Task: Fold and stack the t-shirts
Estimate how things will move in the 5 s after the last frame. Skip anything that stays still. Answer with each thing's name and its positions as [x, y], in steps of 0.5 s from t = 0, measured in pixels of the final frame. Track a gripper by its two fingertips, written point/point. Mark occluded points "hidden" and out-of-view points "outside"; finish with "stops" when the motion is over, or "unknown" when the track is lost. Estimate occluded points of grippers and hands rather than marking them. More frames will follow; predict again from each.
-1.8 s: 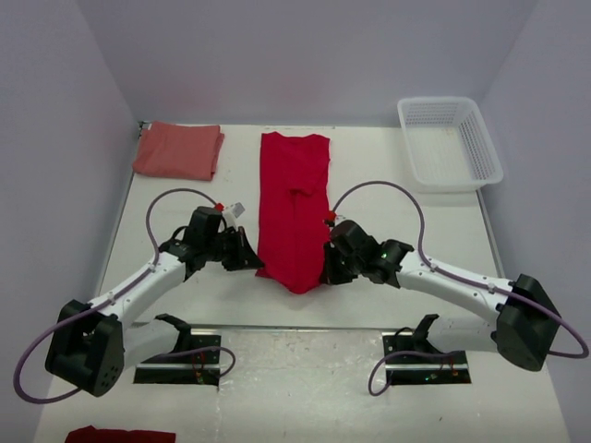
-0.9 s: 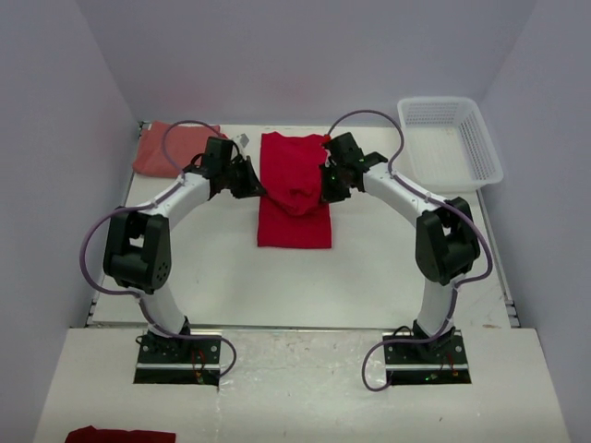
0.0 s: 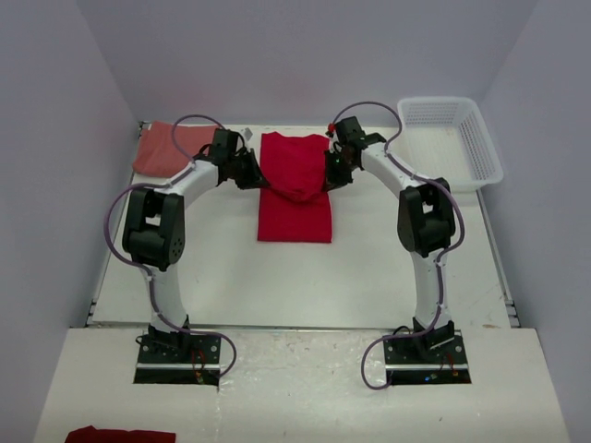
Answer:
robot's left gripper: [268, 185]/[268, 185] [266, 188]/[266, 188] [263, 181]/[267, 179] [266, 160]/[268, 159] [307, 196]/[307, 196] [309, 186]/[309, 186] [306, 184]/[306, 184] [303, 178]/[303, 178] [291, 174]/[291, 174] [288, 149]/[289, 148] [260, 171]/[264, 169]
robot's right gripper: [324, 191]/[324, 191] [324, 189]/[324, 189] [327, 175]/[334, 175] [339, 172]/[339, 172] [310, 200]/[310, 200] [308, 235]/[308, 235] [315, 240]/[315, 240] [317, 249]/[317, 249] [321, 258]/[321, 258] [320, 245]/[328, 246] [319, 240]/[329, 243]

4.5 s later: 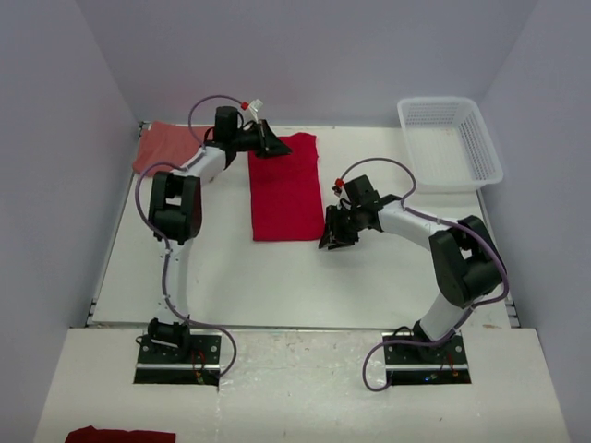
bright red t-shirt: [285, 188] [285, 188] [285, 188] [285, 188] [285, 188] [285, 188] [283, 190] [279, 206] [280, 232] [285, 247] [286, 243]
robot's left gripper: [290, 152]/[291, 151] [263, 163]/[266, 162] [254, 199]/[258, 198] [247, 220]/[252, 218] [250, 242]/[260, 238] [256, 235]/[266, 231] [262, 235]/[262, 235] [264, 249]/[264, 249] [277, 289]/[277, 289] [269, 301]/[269, 301] [268, 301]/[268, 301]
robot's right gripper: [320, 246]/[327, 247] [320, 242]/[330, 245] [317, 235]/[324, 238] [322, 236]/[322, 236] [322, 236]/[322, 236] [322, 236]/[322, 236] [322, 236]/[322, 236] [323, 244]/[323, 244] [329, 275]/[329, 275] [343, 290]/[343, 290] [342, 291]/[342, 291]

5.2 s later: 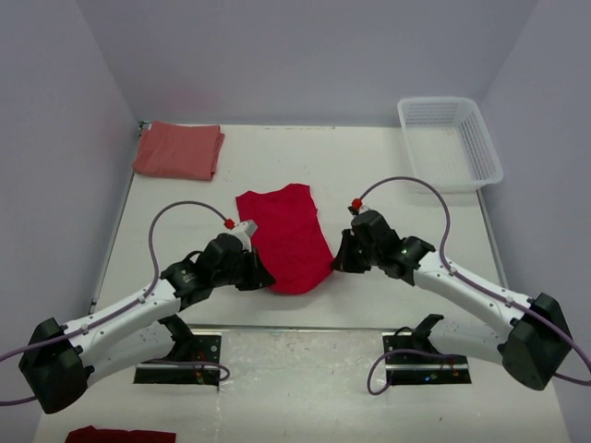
bright red t-shirt: [285, 239] [281, 223] [280, 219] [279, 214] [276, 211] [269, 208] [269, 208] [270, 209] [276, 217] [291, 230] [298, 239]
robot's left gripper: [274, 280]/[274, 280] [253, 236]/[253, 236] [246, 219]/[246, 219] [245, 200]/[245, 200] [243, 193]/[243, 193] [222, 187]/[239, 179] [260, 182]/[260, 182] [284, 201]/[284, 201] [288, 213]/[288, 213] [286, 207]/[286, 207] [269, 221]/[272, 221]
robot's right gripper: [332, 266]/[332, 266] [319, 216]/[319, 216] [309, 192]/[309, 192] [305, 178]/[305, 178] [304, 176]/[316, 177] [310, 180]/[328, 181] [297, 196]/[297, 196] [292, 215]/[292, 215] [299, 230]/[299, 230] [314, 249]/[314, 249] [322, 258]/[323, 258]

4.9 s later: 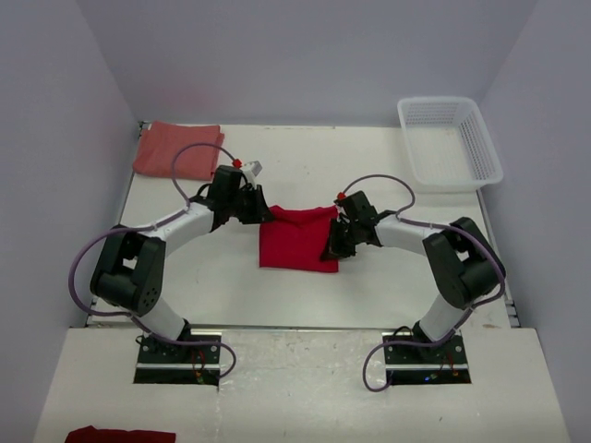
bright red t-shirt: [298, 239] [299, 240] [299, 240] [299, 240] [299, 237] [293, 232] [290, 228] [290, 222] stops
robot's left gripper: [272, 219]/[274, 219] [258, 219]/[266, 219] [261, 213]/[270, 213] [265, 209]/[272, 209] [269, 205]/[269, 205] [263, 193]/[263, 193] [255, 202]/[255, 202] [241, 187]/[255, 186] [249, 200]/[261, 199] [249, 223]/[261, 221] [249, 229]/[261, 226]
robot's right gripper: [321, 258]/[321, 258] [322, 219]/[337, 220] [328, 208]/[343, 209] [330, 206]/[330, 206] [330, 206]/[330, 206] [330, 204]/[330, 204] [326, 197]/[326, 197] [326, 192]/[328, 192] [328, 190]/[338, 191] [326, 189]/[334, 189] [324, 192]/[331, 192]

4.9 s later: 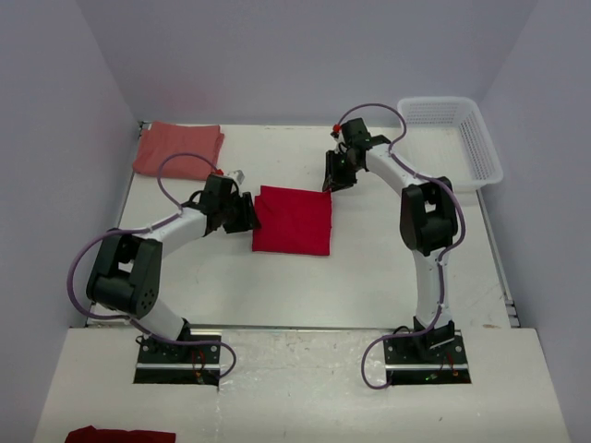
robot's left gripper: [249, 228]/[260, 226] [252, 230]/[263, 228] [254, 234]/[263, 232] [256, 237]/[260, 236] [258, 237]/[259, 236] [257, 243]/[257, 243] [256, 247]/[256, 247] [251, 248]/[255, 247] [252, 221]/[258, 220] [270, 203]/[270, 203] [258, 206]/[258, 206]
robot's right gripper: [324, 190]/[331, 190] [324, 192]/[330, 193] [325, 192]/[332, 192] [326, 192]/[333, 192] [326, 194]/[328, 194] [329, 195]/[329, 195] [329, 195]/[329, 195] [329, 192]/[336, 193] [333, 198]/[334, 198] [309, 225]/[309, 225] [308, 237]/[308, 237]

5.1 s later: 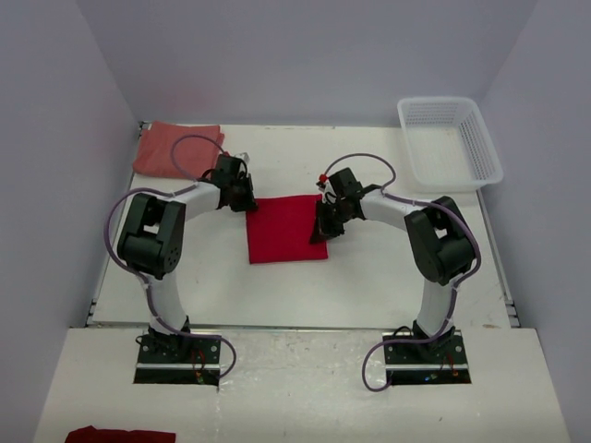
robot's left gripper: [256, 207]/[256, 207] [256, 200]/[256, 200] [260, 198]/[260, 198] [259, 197]/[260, 197] [225, 169]/[242, 164] [238, 223]/[249, 219] [245, 233]/[255, 228] [245, 229]/[255, 223] [251, 224]/[260, 218] [259, 222]/[268, 218] [262, 222]/[267, 219]
robot's right gripper: [310, 242]/[310, 242] [312, 248]/[312, 248] [321, 242]/[321, 242] [325, 242]/[325, 242] [321, 240]/[322, 240] [312, 219]/[312, 219] [314, 233]/[314, 233] stops

